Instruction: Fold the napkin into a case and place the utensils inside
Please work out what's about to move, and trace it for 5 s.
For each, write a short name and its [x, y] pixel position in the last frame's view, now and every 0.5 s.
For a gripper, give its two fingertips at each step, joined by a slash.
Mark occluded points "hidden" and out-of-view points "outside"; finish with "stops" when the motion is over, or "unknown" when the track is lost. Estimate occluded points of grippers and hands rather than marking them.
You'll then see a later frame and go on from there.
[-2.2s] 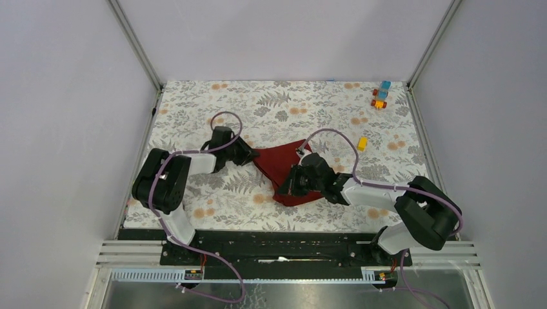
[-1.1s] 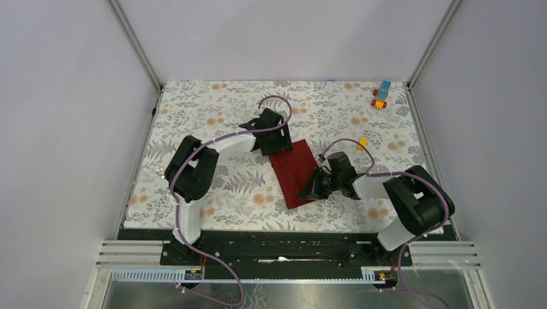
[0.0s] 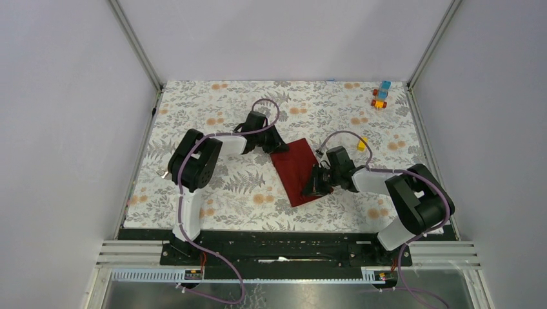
dark red napkin: [299, 172] [301, 170] [302, 170] [302, 170] [302, 170] [302, 170] [303, 171] [298, 173] [286, 180] [284, 186] [283, 185]
robot's left gripper: [287, 149]/[289, 148] [287, 147]/[288, 147] [286, 146]/[287, 146] [285, 145]/[286, 144] [286, 145]/[287, 145] [287, 145]/[288, 145] [288, 146]/[289, 146] [282, 143]/[293, 136] [262, 158]/[276, 155] [283, 205]/[303, 211] [288, 211]/[300, 215]
robot's right gripper: [302, 193]/[302, 193] [301, 187]/[312, 187] [308, 185]/[308, 185] [290, 165]/[304, 164] [270, 160]/[276, 161] [279, 180]/[286, 183] [294, 214]/[302, 216] [305, 165]/[314, 167] [274, 194]/[286, 196] [334, 170]/[353, 178] [330, 176]/[349, 184]

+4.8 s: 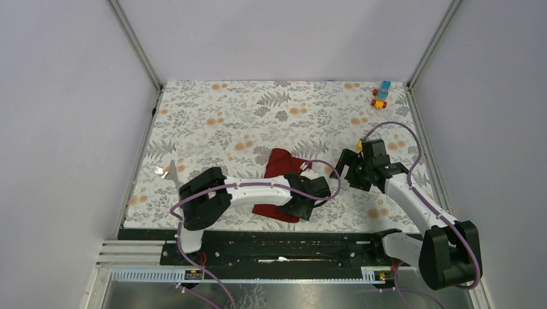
robot's left gripper: [288, 211]/[302, 216] [295, 212]/[295, 213] [295, 204]/[295, 204] [296, 205]/[296, 205] [299, 205]/[300, 205] [290, 176]/[295, 175] [285, 167]/[285, 167] [287, 165]/[287, 165] [281, 170]/[286, 168] [273, 183]/[278, 181] [278, 183]/[279, 183]
robot's right gripper: [331, 176]/[349, 184] [323, 180]/[341, 188] [306, 169]/[315, 180] [305, 169]/[309, 174] [305, 175]/[305, 175] [306, 173]/[306, 173] [305, 171]/[305, 171] [289, 164]/[289, 164] [288, 170]/[288, 170] [289, 169]/[289, 169] [278, 173]/[278, 173]

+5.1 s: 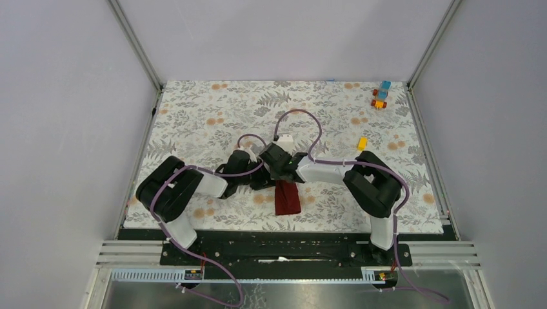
robot's left gripper: [278, 183]/[278, 183] [276, 184]/[277, 184] [276, 184]/[276, 184] [276, 184]/[276, 184] [267, 183]/[273, 180] [263, 158]/[271, 156] [272, 157]/[275, 157] [271, 156]/[275, 156] [275, 156]/[277, 157] stops
robot's right gripper: [277, 173]/[277, 173] [271, 167]/[281, 166] [266, 161]/[276, 159] [268, 163]/[275, 161] [277, 161]/[277, 161] [282, 160]/[282, 160] [283, 162]/[283, 162] [283, 162]/[283, 162] [282, 162]/[282, 162] stops

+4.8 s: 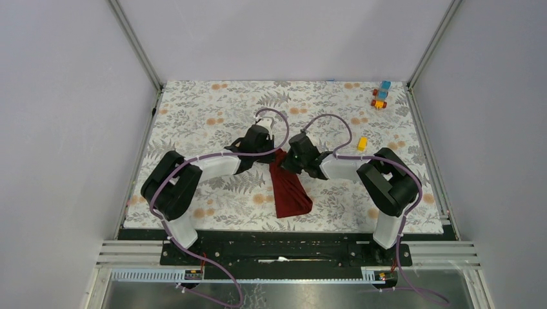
robot's left gripper: [275, 155]/[275, 155] [276, 156]/[276, 156] [274, 156]/[274, 156] [274, 157]/[274, 157] [272, 155]/[272, 155] [269, 155]/[269, 155] [270, 155]/[270, 155] [263, 157]/[269, 156] [250, 173]/[254, 171] [251, 172]/[255, 169] [257, 160]/[261, 156]
robot's right gripper: [280, 165]/[280, 165] [276, 163]/[279, 165] [277, 163]/[282, 164] [276, 159]/[278, 159] [269, 159]/[269, 159] [271, 158]/[277, 160] [271, 160]/[271, 160] [265, 159]/[268, 160] [274, 164]/[275, 165] [274, 162]/[274, 162] [265, 155]/[265, 155]

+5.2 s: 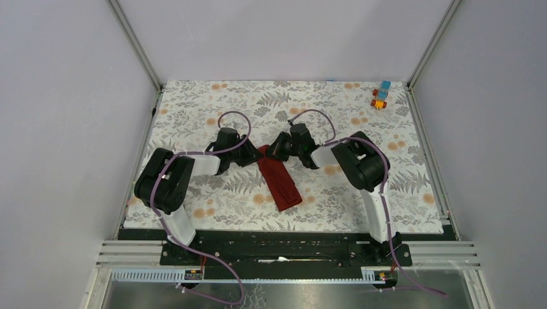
robot's left gripper: [258, 159]/[263, 156] [250, 167]/[259, 162] [261, 183]/[268, 178] [269, 186]/[272, 183] [271, 186]/[271, 186] [269, 188]/[270, 187] [263, 182]/[273, 173] [267, 175]/[272, 171] [268, 175]/[268, 174] stops
robot's right gripper: [262, 154]/[262, 154] [266, 159]/[273, 161] [274, 189]/[287, 180] [282, 188]/[290, 181] [279, 186]/[280, 186] [275, 191]/[277, 191] [274, 191]/[275, 191] [272, 191]/[276, 190] [265, 189]/[278, 184] [262, 191]/[272, 187] [263, 192]/[276, 185]

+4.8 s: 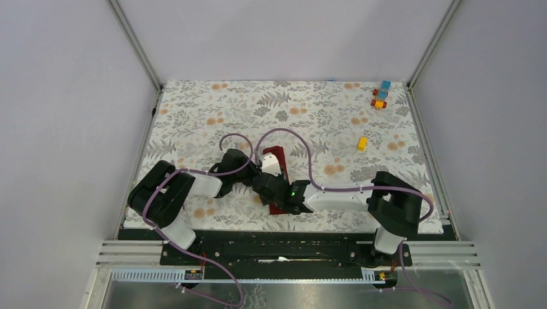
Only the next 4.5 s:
dark red napkin: [277, 181] [277, 181] [274, 182] [255, 192] [263, 192] [274, 190] [275, 190] [276, 189] [276, 189] [280, 188]
robot's left gripper: [267, 175]/[267, 175] [266, 175]/[267, 175] [254, 179]/[260, 174] [217, 169]/[232, 158] [228, 173]/[242, 165] [257, 170]/[264, 166] [261, 170]/[265, 168] [260, 160]/[266, 156] [248, 176]/[255, 172] [248, 179]/[259, 174]
robot's right gripper: [264, 192]/[277, 186] [266, 194]/[276, 189] [270, 190]/[270, 190] [242, 188]/[242, 188] [275, 195]/[275, 195] [284, 171]/[293, 172] [297, 205]/[299, 205] [282, 189]/[288, 188] [300, 184]/[306, 184] [299, 178]/[308, 178]

